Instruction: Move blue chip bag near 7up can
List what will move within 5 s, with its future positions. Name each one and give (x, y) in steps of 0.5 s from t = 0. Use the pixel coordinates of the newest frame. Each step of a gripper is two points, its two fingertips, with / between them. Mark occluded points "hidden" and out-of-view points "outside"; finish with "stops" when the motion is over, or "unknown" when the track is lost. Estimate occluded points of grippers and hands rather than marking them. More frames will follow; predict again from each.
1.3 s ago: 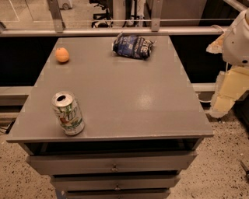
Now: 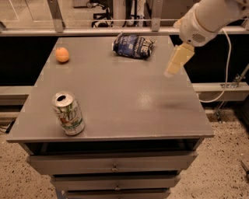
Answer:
blue chip bag: (133, 47) (133, 47) (133, 47) (133, 47) (133, 47) (130, 46) (131, 44) (133, 43) (129, 50) (123, 60) (118, 71)
robot gripper with yellow fingers: (167, 75)/(174, 25) (154, 65)/(165, 24) (145, 58)/(158, 26) (139, 55)/(150, 30) (135, 54)/(143, 34) (137, 51)/(140, 42) (141, 46)/(142, 43) (143, 45)/(144, 41) (140, 51)/(142, 47) (135, 61)/(136, 57) (130, 71)/(131, 66)

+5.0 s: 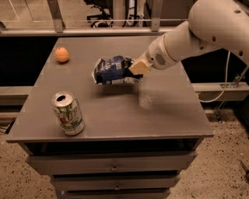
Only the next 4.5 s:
blue chip bag: (118, 71) (110, 78) (103, 85) (100, 88) (98, 90) (99, 92) (103, 96) stops
robot gripper with yellow fingers: (130, 71)/(131, 66) (124, 77)/(125, 73) (118, 84)/(119, 79) (114, 86)/(115, 82) (111, 88)/(112, 84) (109, 92)/(115, 80) (105, 100)/(124, 69) (113, 97)/(134, 62) (128, 92)/(149, 56) (162, 90)/(171, 45)

